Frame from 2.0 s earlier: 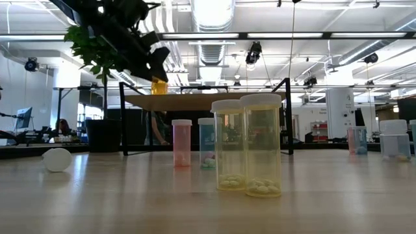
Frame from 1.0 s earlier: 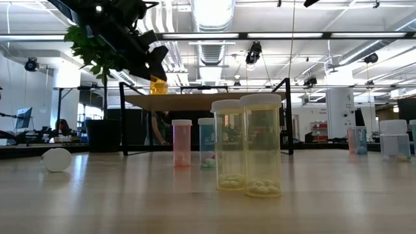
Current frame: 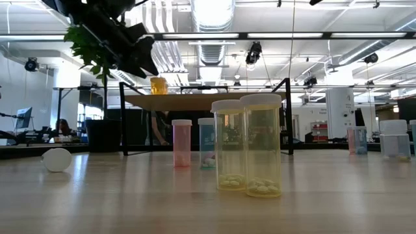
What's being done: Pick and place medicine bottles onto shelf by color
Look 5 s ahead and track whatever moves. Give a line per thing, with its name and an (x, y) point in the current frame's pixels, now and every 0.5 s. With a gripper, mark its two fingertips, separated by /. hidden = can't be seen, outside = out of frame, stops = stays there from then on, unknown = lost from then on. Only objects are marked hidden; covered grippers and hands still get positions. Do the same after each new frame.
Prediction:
robot's left gripper: (146, 76)/(157, 74) (145, 69)/(154, 65) (150, 48)/(157, 40) (172, 21)/(174, 4) (205, 29)/(207, 13) (217, 4)/outside (218, 13)/(215, 8) (249, 10)/outside (267, 19)/outside (267, 17)/outside (261, 26)/(271, 3)
robot's right gripper: outside/(311, 6) (304, 26)/(322, 34) (325, 50)/(339, 54) (351, 76)/(356, 82) (395, 100)/(395, 101) (410, 94)/(411, 93) (410, 96)/outside (412, 89)/(403, 88) (411, 94)/(400, 95) outside/(401, 129) (411, 146)/(396, 143)

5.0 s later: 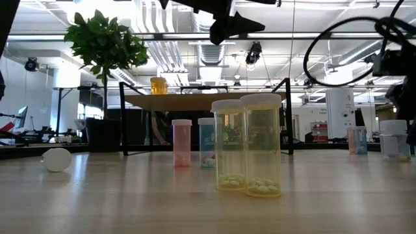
clear pill bottle with white cap: (395, 140) (394, 139) (311, 93) (298, 123) (290, 142) (289, 142) (280, 112) (268, 57) (265, 31) (266, 11) (262, 16)
robot's left gripper: (261, 26)/(271, 3) (260, 26)/(269, 3) (262, 23)/outside (258, 34)/(266, 11) (257, 32)/(265, 10) (258, 31)/(265, 9) outside outside (258, 6)/outside (241, 9)/outside (256, 5)/outside
robot's right gripper: (411, 146)/(396, 143) (389, 139)/(385, 141) (305, 91)/(305, 93) (289, 152)/(288, 150) (284, 149)/(284, 147) (280, 151)/(279, 149) (275, 117)/(274, 119) (264, 47)/(262, 51) (261, 43)/(260, 45) (261, 20)/(262, 24) (258, 21)/(259, 25)

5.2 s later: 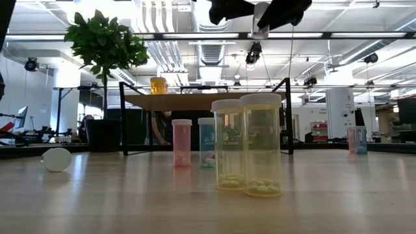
clear pill bottle with white cap: (261, 21) (264, 24) (265, 26) (265, 27) (234, 34) (191, 50) (154, 78) (157, 84) (155, 86) stops
robot's left gripper: (259, 9)/outside (261, 21)/(269, 6) (265, 22)/(271, 11) (262, 21)/(266, 15) (239, 20)/(244, 13) (186, 47)/(191, 43) (153, 76)/(159, 73) (156, 81)/(162, 80) (152, 84)/(160, 83) (151, 77)/(159, 75) (147, 63)/(153, 58)
robot's right gripper: (258, 28)/(259, 32) (261, 29)/(262, 33) (264, 32)/(265, 37) (263, 34)/(268, 40) (270, 24)/(277, 33) (273, 22)/(282, 29) (258, 25)/(269, 33) (256, 21)/(267, 30) (256, 21)/(267, 31) (280, 40)/(288, 47) (336, 62)/(338, 68)

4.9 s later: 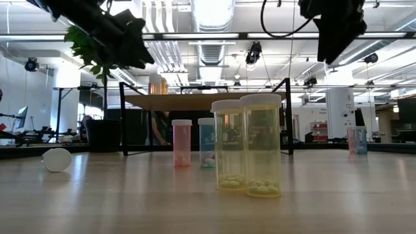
yellow pill bottle: (262, 145) (262, 145) (262, 145) (262, 145) (262, 145) (262, 145) (257, 145) (250, 145) (254, 131) (271, 61) (268, 0)
yellow pill bottle: (229, 145) (229, 145) (229, 145) (229, 145) (229, 145) (229, 145) (226, 145) (222, 145) stops
robot's left gripper: (146, 65)/(153, 61) (162, 45)/(167, 36) (211, 9)/outside outside outside outside outside outside outside outside outside
robot's right gripper: (321, 62)/(328, 65) (397, 53)/(385, 65) outside/(402, 75) outside outside (390, 151)/(345, 154) (254, 217)/(256, 191) (219, 199)/(233, 181) (223, 193)/(231, 184) (256, 72)/(256, 74) (258, 1)/(260, 9)

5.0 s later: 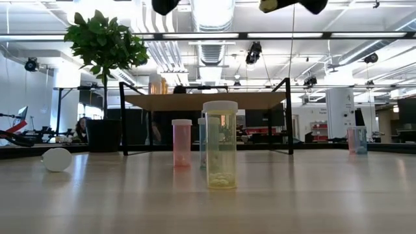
yellow pill bottle: (268, 0) hidden hidden hidden (240, 0) (240, 0) (232, 1) (212, 7) (200, 16) (196, 27) (193, 33)
robot's left gripper: outside outside outside outside outside outside outside (211, 0)/outside (200, 9)/(204, 5) (199, 27)/(202, 24) (196, 31)/(199, 28)
robot's right gripper: (258, 1)/(260, 9) outside outside outside outside outside/(235, 4) outside/(254, 9) outside outside (276, 17)/(285, 19) (269, 15)/(279, 18)

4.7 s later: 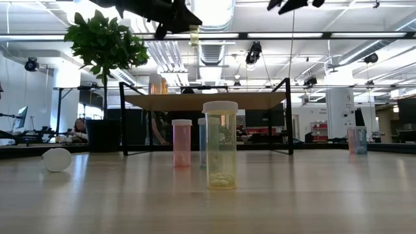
yellow pill bottle: (194, 32) (193, 33) (194, 55) (193, 76) (188, 83) (185, 85) (185, 85) (185, 82) (182, 58) (190, 61) (192, 72)
robot's left gripper: (198, 28)/(201, 24) (197, 29)/(199, 27) (198, 54)/(201, 52) (199, 76)/(203, 74) (191, 76)/(194, 75) (188, 82)/(191, 81) (188, 82)/(191, 81) (189, 78)/(193, 77) (180, 53)/(186, 51) (188, 54)/(195, 54) (189, 64)/(196, 64)
robot's right gripper: (269, 11)/(279, 15) (266, 18)/(276, 22) (281, 16)/(290, 20) (290, 23)/(299, 26) (291, 23)/(300, 26) (288, 24)/(298, 27) (287, 23)/(296, 26) (287, 22)/(296, 25) (288, 20)/(296, 22) (287, 14)/(294, 16) (294, 5)/(301, 8)

